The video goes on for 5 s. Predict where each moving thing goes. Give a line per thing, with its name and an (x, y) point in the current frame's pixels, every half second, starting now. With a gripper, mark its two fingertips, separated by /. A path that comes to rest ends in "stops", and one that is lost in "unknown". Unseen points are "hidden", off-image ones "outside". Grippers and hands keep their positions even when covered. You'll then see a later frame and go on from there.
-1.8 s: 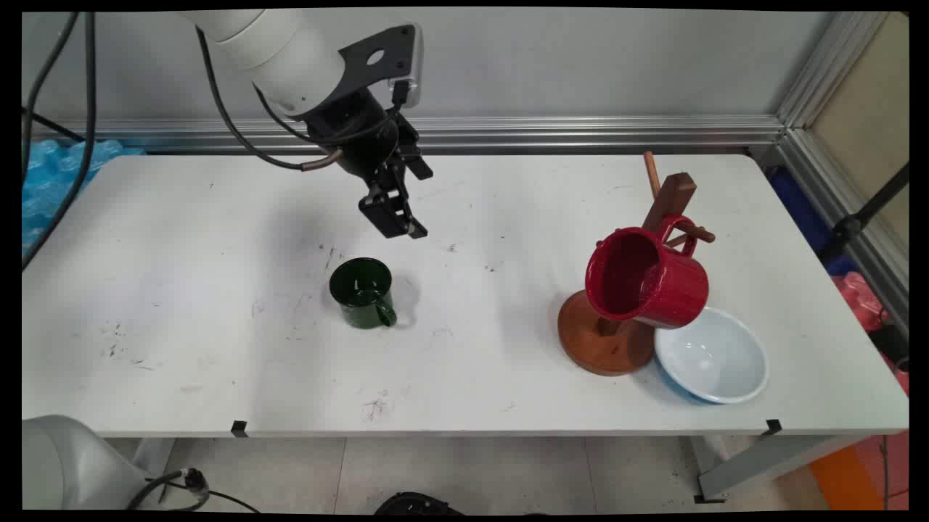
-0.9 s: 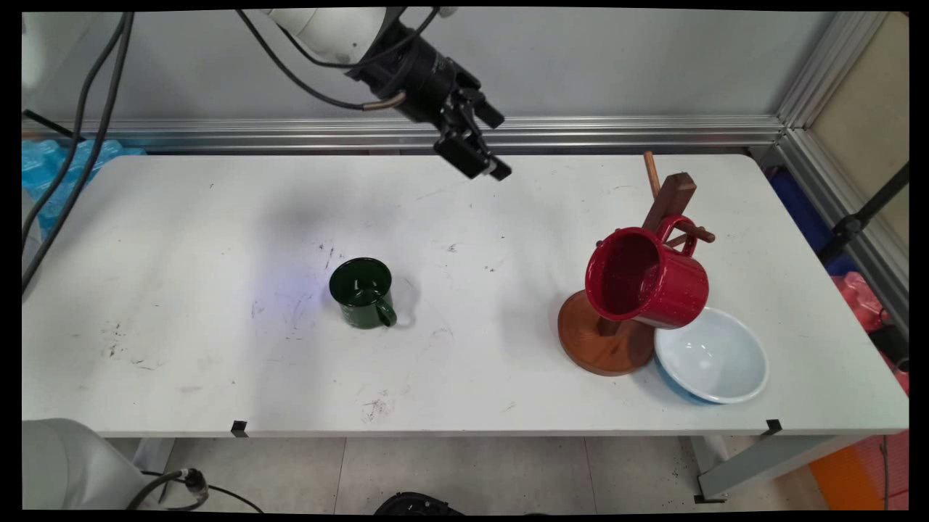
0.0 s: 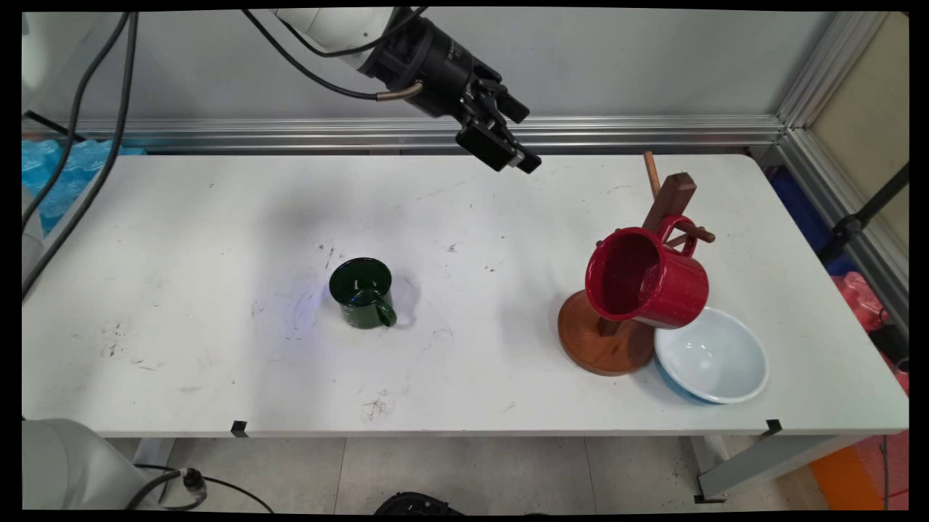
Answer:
red mug: (649, 276) (649, 276) (649, 276) (649, 276) (649, 276) (649, 276) (649, 276) (649, 276) (668, 279) (673, 281) (692, 290)
black robot gripper: (534, 165)/(524, 116) (534, 199)/(520, 145) (539, 235)/(517, 177) (589, 282)/(564, 224) (636, 323)/(608, 265) (663, 329)/(631, 269) (689, 335)/(654, 274) (704, 334)/(670, 281) (690, 317)/(678, 298) (689, 315)/(680, 301) (709, 324)/(700, 311)

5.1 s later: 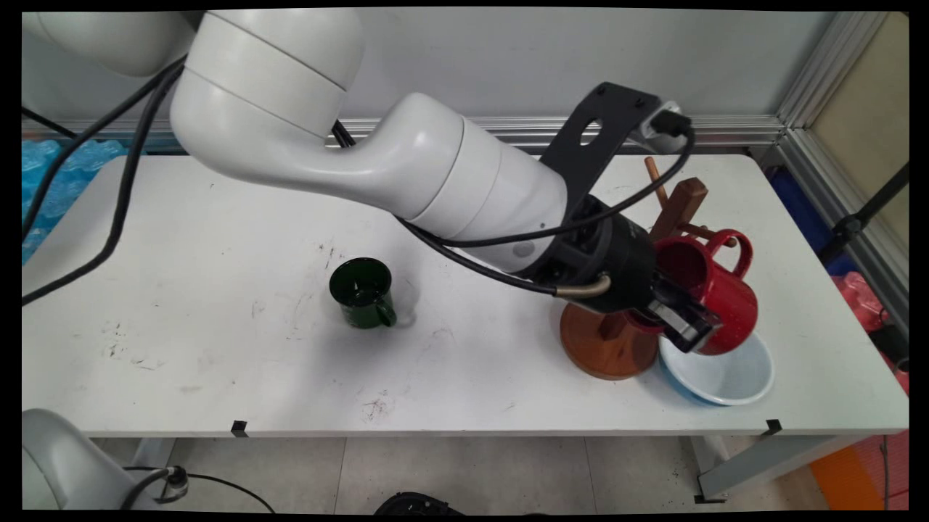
red mug: (698, 293) (712, 314) (709, 333) (640, 351) (550, 332) (476, 269) (438, 208) (422, 187) (417, 194) (414, 216) (414, 231)
black robot gripper: (716, 328)/(707, 315) (735, 352)/(726, 338) (733, 375)/(725, 360) (656, 397)/(649, 381) (553, 371)/(549, 356) (474, 303)/(472, 291) (435, 240)/(435, 229) (422, 216)/(422, 206) (423, 218)/(422, 208) (424, 235)/(422, 225) (424, 246)/(422, 236)

